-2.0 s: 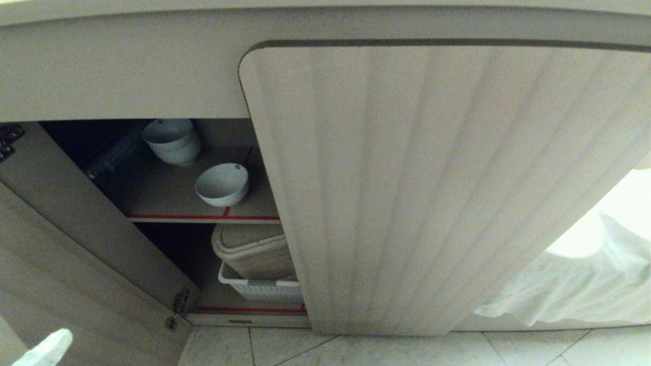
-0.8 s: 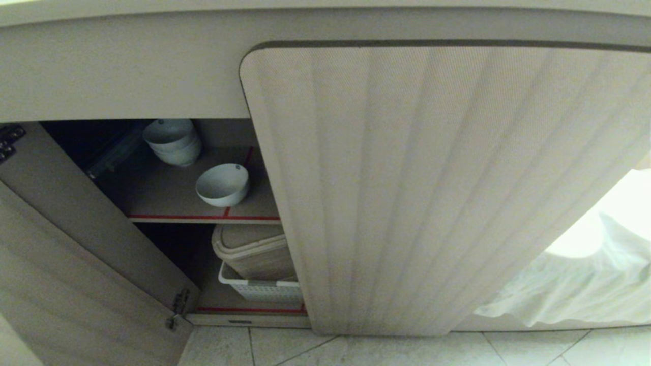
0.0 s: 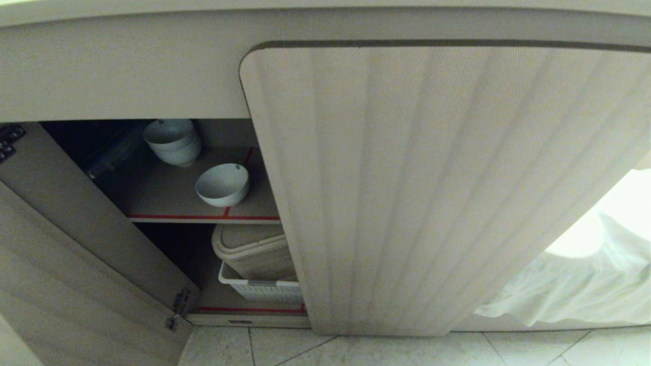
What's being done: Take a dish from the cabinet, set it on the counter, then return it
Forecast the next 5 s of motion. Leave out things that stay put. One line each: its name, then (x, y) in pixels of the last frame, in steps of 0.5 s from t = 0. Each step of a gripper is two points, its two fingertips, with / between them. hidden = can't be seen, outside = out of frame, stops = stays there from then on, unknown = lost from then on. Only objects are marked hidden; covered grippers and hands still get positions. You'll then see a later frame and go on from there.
ribbed beige cabinet door: (53, 300) (57, 284) (68, 235) (79, 201) (87, 183) (90, 180) (92, 178) (95, 178) (108, 176) (132, 172) (151, 170)

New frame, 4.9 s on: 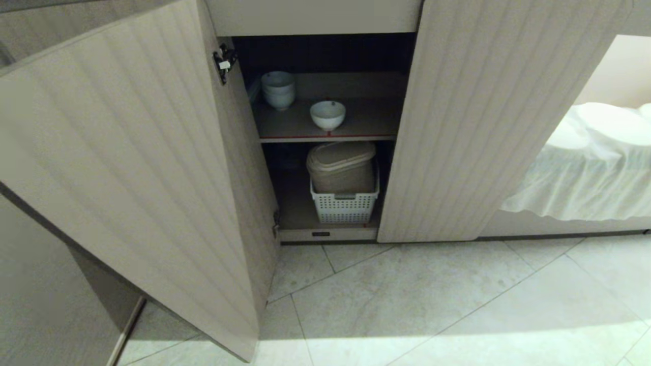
ribbed beige cabinet door: (148, 170) (159, 169) stops
robot's left gripper: outside outside outside outside outside outside outside outside (13, 242)/(16, 242) (59, 226)/(61, 225) (80, 208)/(82, 207)

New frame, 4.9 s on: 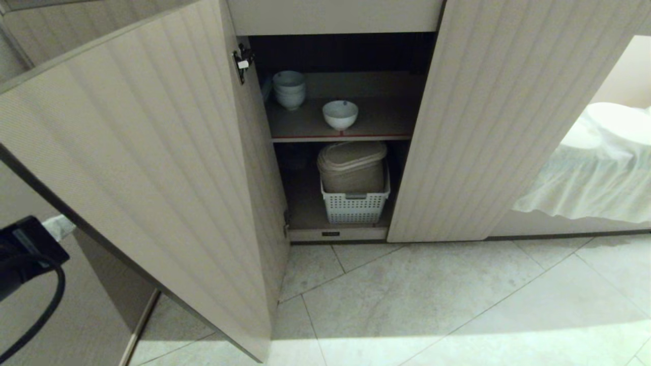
ribbed beige cabinet door: (163, 169) (163, 169) (163, 169) (163, 169) (167, 169) (178, 170) (192, 170) (203, 170) (208, 170) (213, 170) (221, 169)
robot's left gripper: (76, 209)/(77, 208) (97, 215)/(98, 214) (102, 220)/(103, 218) (121, 226)/(122, 225) (125, 228)/(125, 226) (143, 232)/(143, 230) (159, 222)/(159, 220) (182, 223)/(183, 221) (194, 219)/(194, 217) (203, 217)/(204, 216) (213, 208)/(213, 206)

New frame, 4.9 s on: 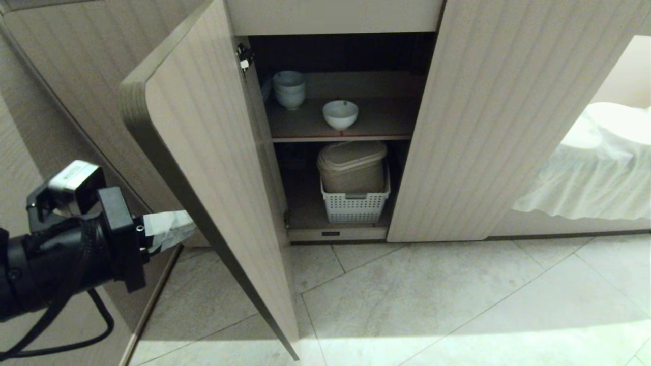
ribbed beige cabinet door: (220, 169) (227, 168) (237, 166) (254, 163) (273, 160) (297, 152) (324, 143) (339, 134) (342, 128) (339, 123) (336, 120)
robot's left gripper: (212, 207)/(212, 206) (222, 204)/(222, 203) (232, 198)/(233, 197) (245, 187)/(246, 185) (261, 172)/(262, 170) (289, 155)/(289, 153) (325, 133)/(325, 131) (352, 122)/(353, 121) (363, 102)/(364, 101) (354, 90)/(355, 89) (340, 97)/(341, 97)

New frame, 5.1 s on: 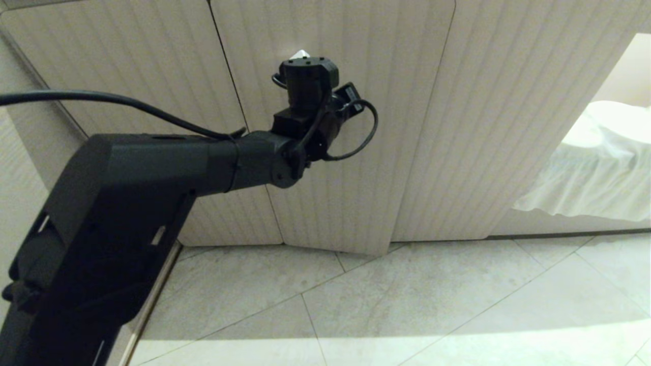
robot's left gripper: (335, 95)/(336, 94) (301, 44)/(302, 43) (242, 64)/(244, 64) (63, 180)/(65, 182) (14, 254)/(16, 256) (45, 358)/(47, 361) (57, 348)/(59, 349) (35, 350)/(37, 350) outside stops

